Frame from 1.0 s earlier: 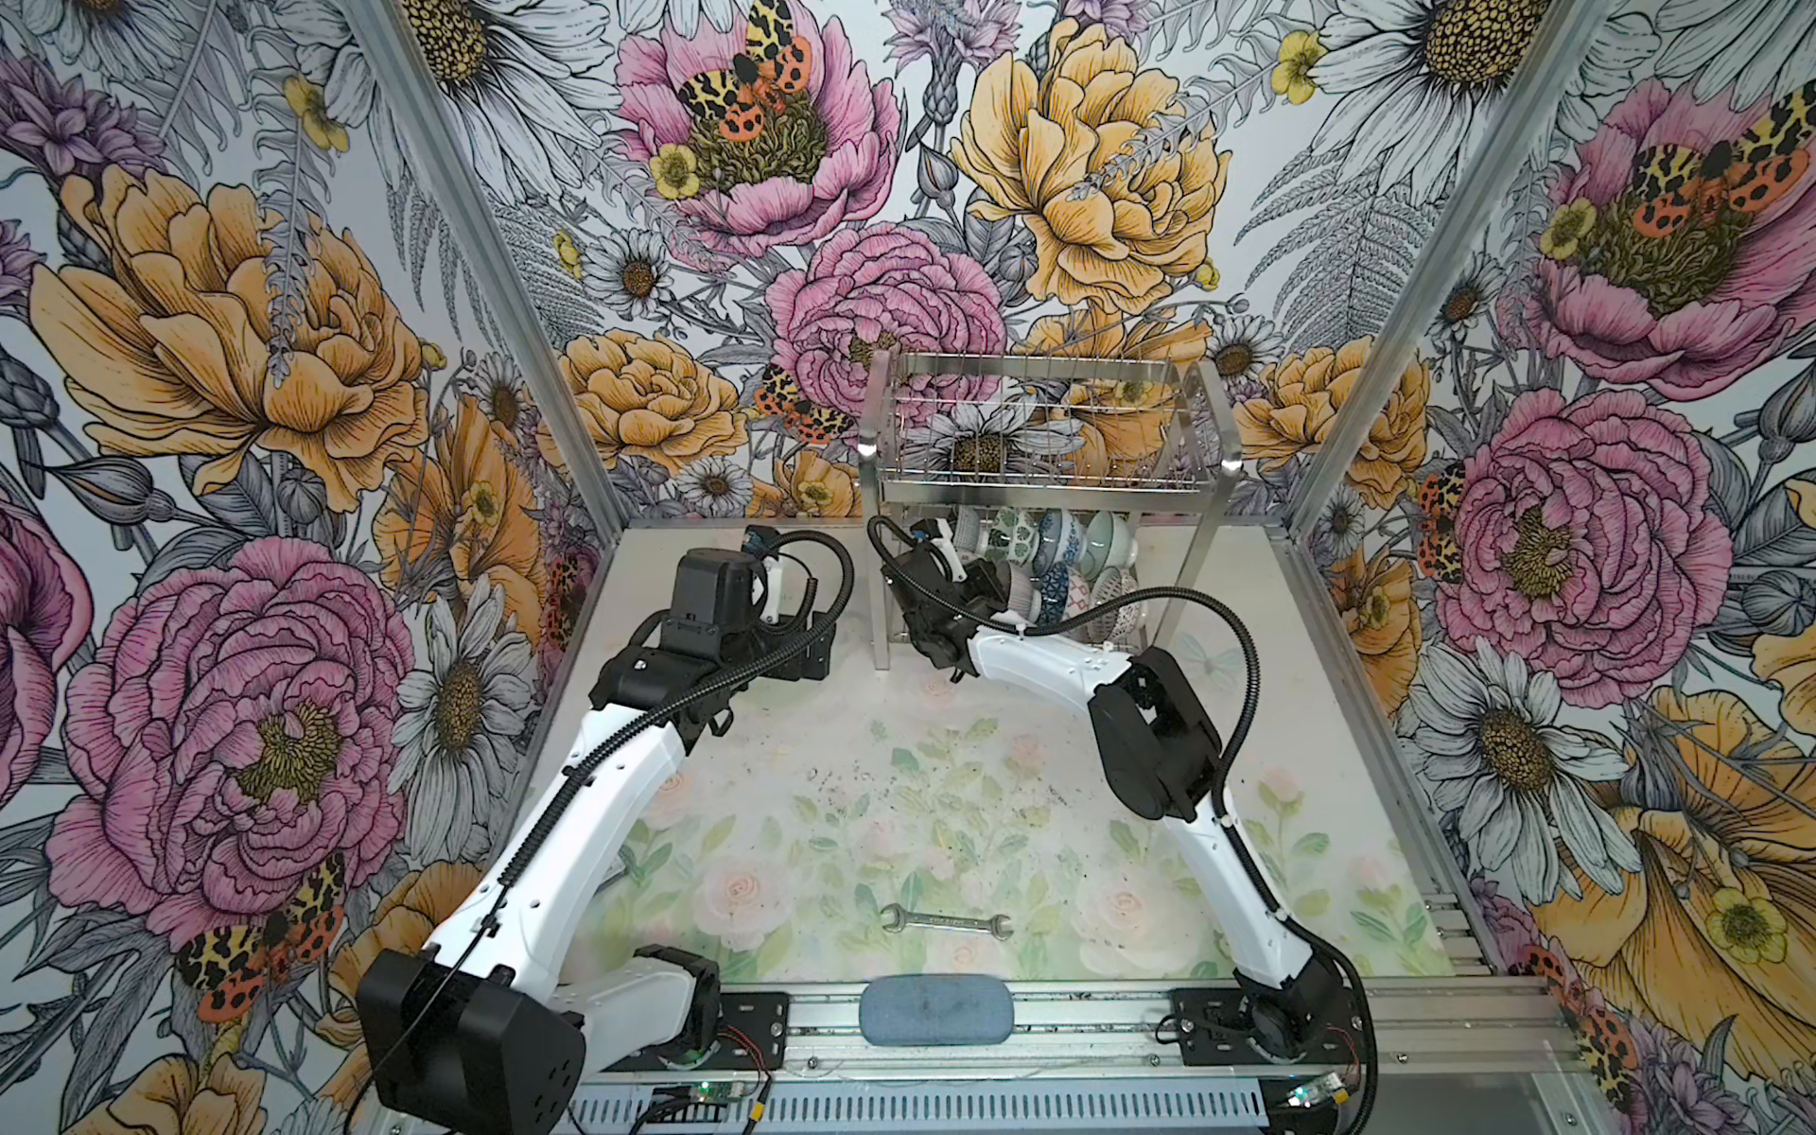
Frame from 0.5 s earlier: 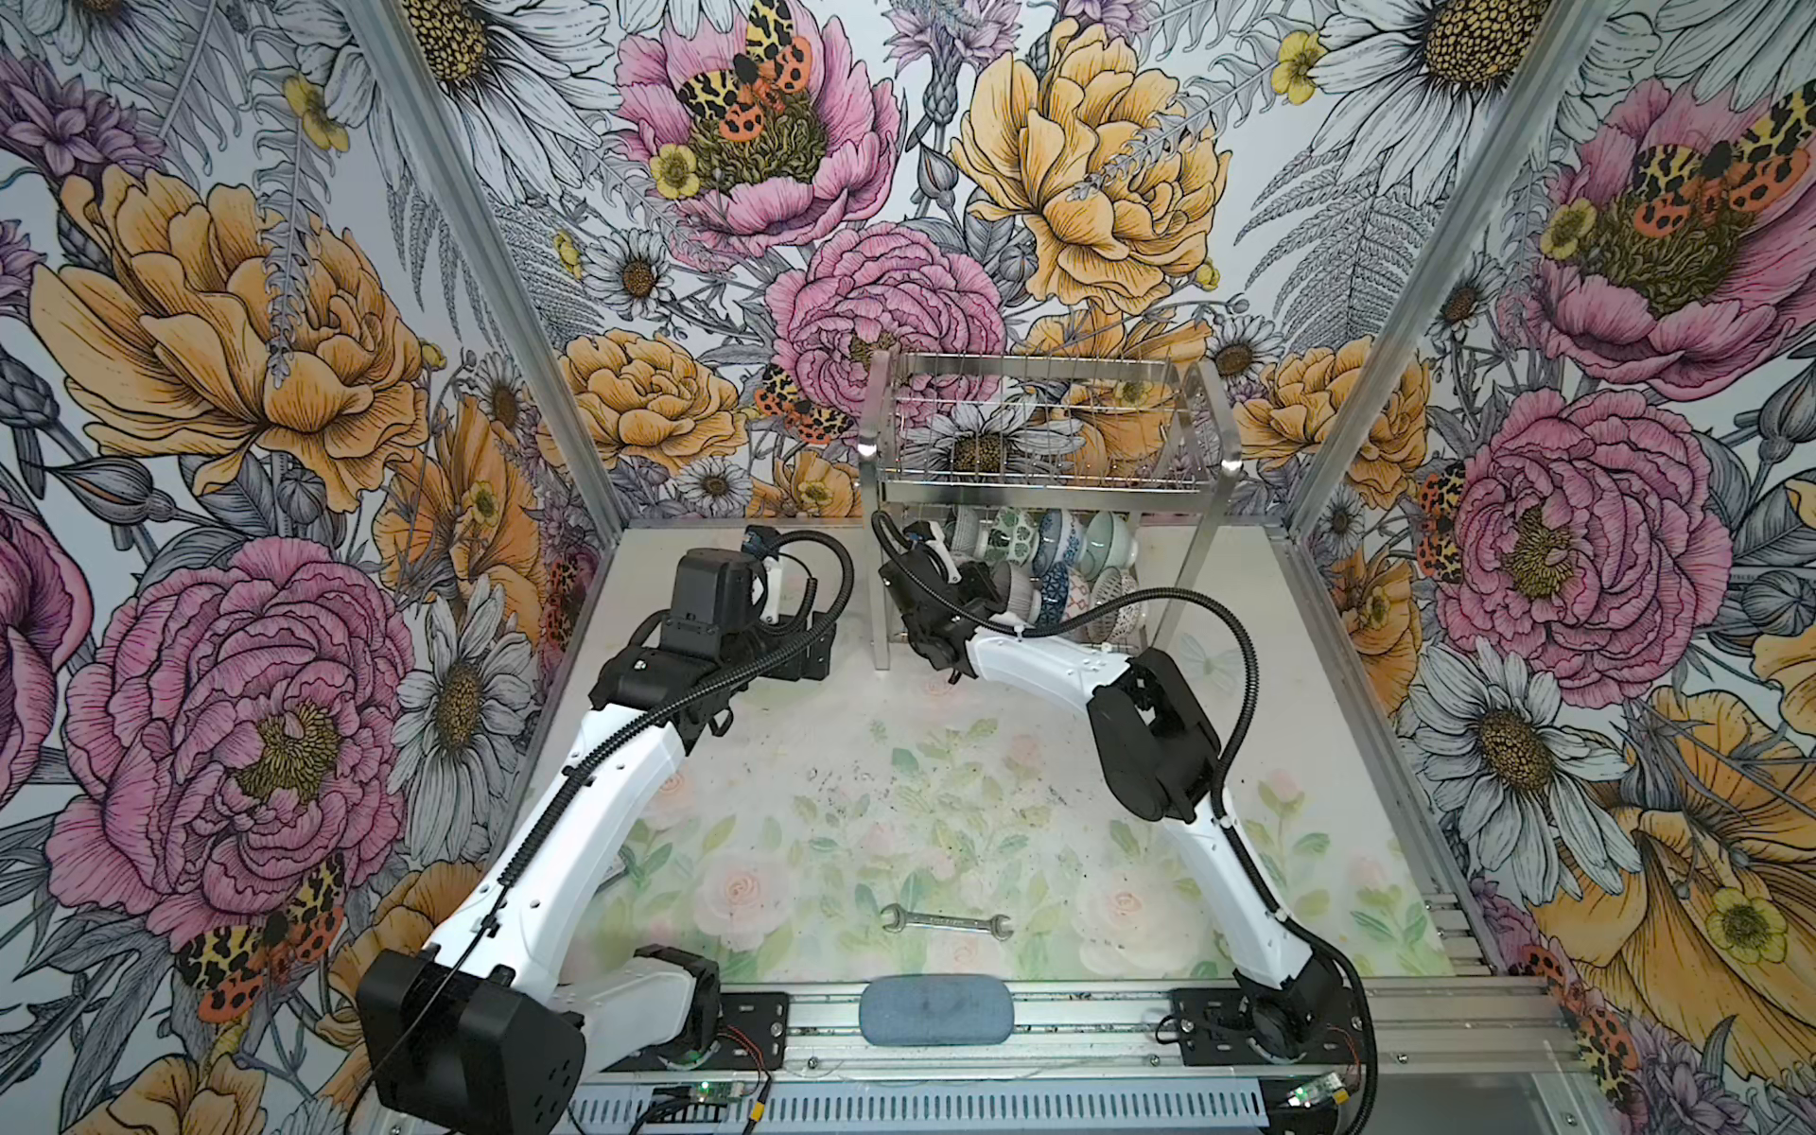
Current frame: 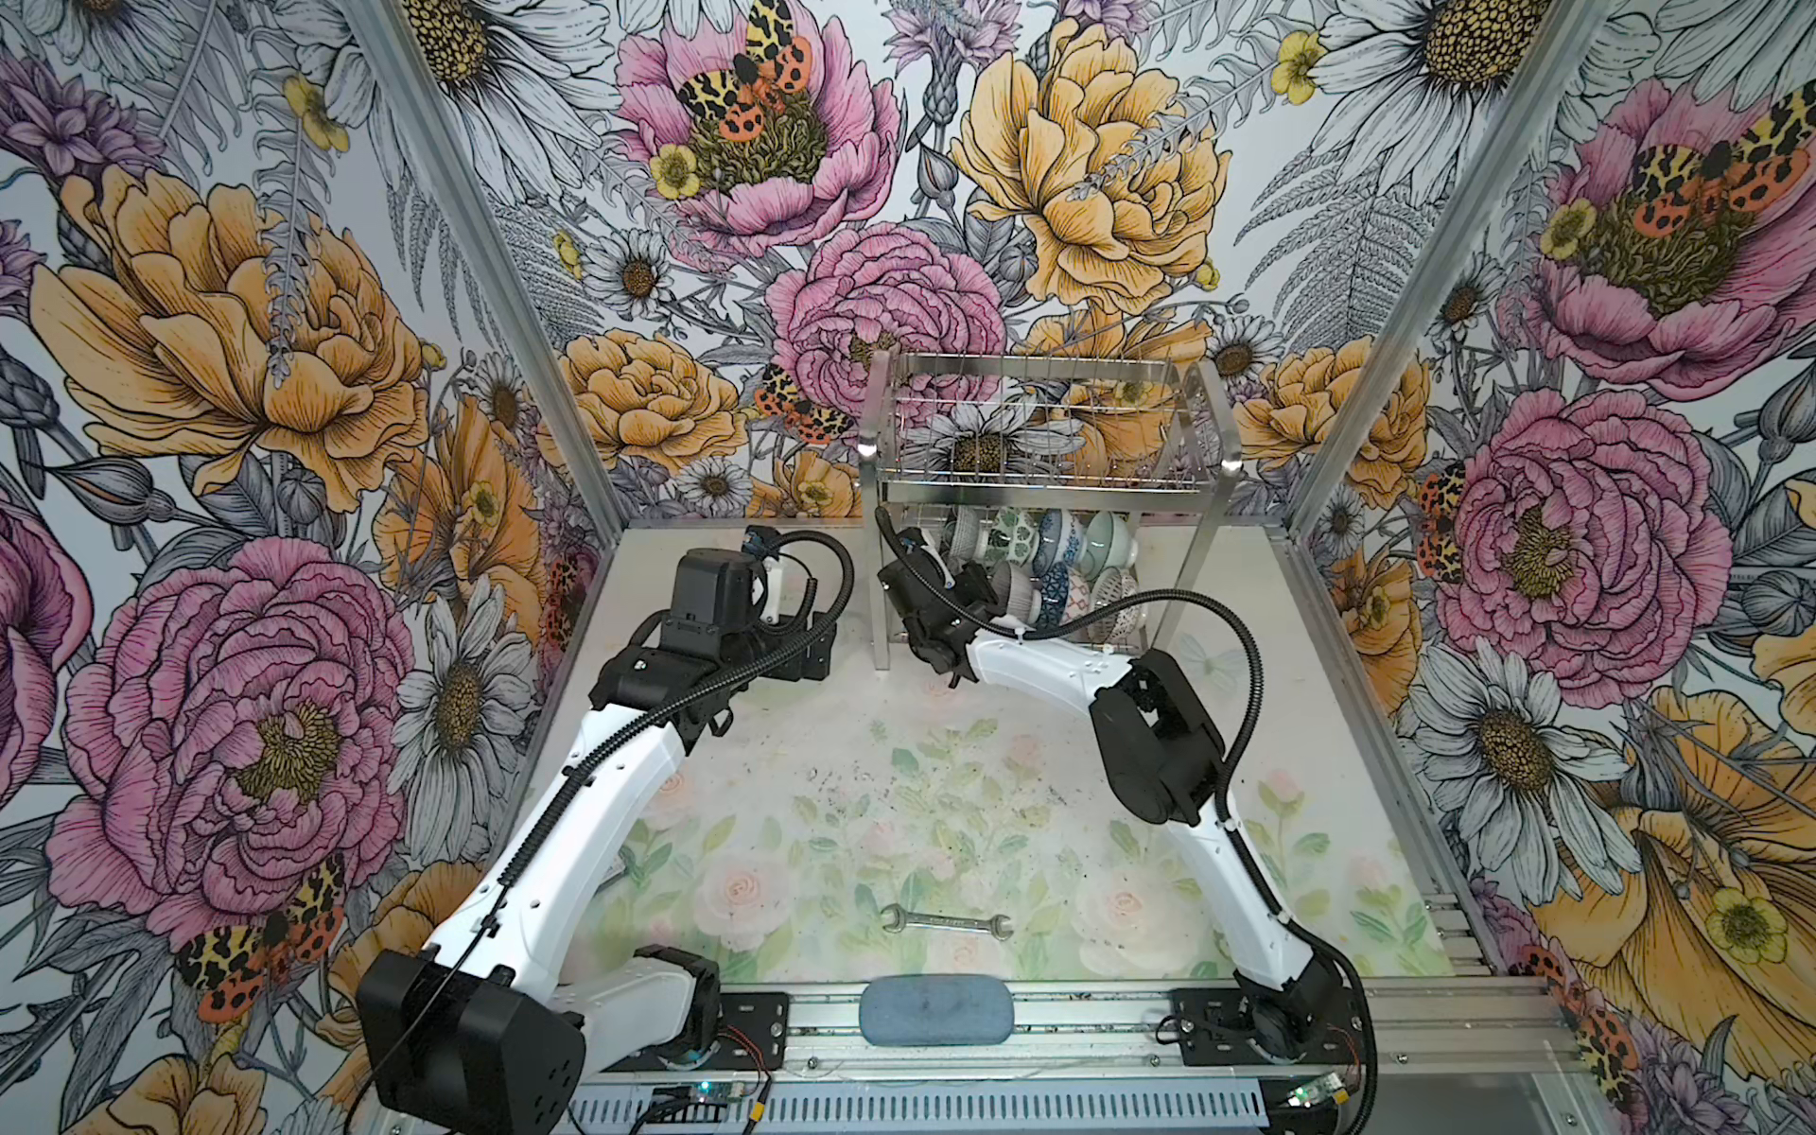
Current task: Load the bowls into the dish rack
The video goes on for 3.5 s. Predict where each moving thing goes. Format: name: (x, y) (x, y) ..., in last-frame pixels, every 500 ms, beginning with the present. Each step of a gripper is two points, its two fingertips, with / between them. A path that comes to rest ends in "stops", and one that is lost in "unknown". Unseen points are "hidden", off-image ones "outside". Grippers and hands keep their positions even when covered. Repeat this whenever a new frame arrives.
left gripper: (761, 621)/(809, 621) (761, 621)/(809, 621) (761, 621)/(809, 621) (744, 601)/(794, 594) (702, 626)/(778, 618) (693, 670)/(775, 664) (661, 672)/(741, 661) (661, 670)/(741, 653)
right gripper: (936, 550)/(985, 559) (943, 534)/(1000, 536) (956, 576)/(1017, 568) (1076, 623)/(1146, 614) (1158, 669)/(1233, 667) (1171, 658)/(1250, 656) (1195, 653)/(1274, 661) (1195, 653)/(1274, 661)

